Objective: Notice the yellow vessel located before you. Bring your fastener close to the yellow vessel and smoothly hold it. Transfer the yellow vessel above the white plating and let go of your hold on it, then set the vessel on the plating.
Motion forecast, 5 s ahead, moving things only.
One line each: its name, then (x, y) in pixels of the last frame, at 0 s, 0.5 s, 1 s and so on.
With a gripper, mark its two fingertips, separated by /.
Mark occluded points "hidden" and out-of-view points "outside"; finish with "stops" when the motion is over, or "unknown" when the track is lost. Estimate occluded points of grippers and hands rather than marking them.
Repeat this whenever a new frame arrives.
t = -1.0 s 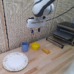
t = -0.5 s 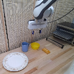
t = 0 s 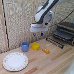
yellow bowl: (35, 46) (35, 46) (35, 46) (35, 46) (34, 45) (33, 43) (33, 37) (33, 30) (30, 28) (26, 29) (22, 34)
gripper: (42, 35)/(36, 36) (43, 39)/(37, 40) (43, 44)/(37, 44) (41, 46)/(36, 46) (40, 46)/(37, 46) (38, 44)/(38, 44) (38, 37)/(38, 37) (38, 30)/(38, 30) (36, 27)/(35, 27) (31, 29)/(31, 29) (27, 33)/(27, 33)

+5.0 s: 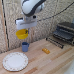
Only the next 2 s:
yellow bowl: (22, 34) (18, 44) (16, 52) (16, 58) (16, 61)
gripper: (27, 33)/(27, 33) (24, 42)/(24, 42) (21, 50)/(21, 50) (21, 57)/(21, 57) (20, 60)/(20, 60)

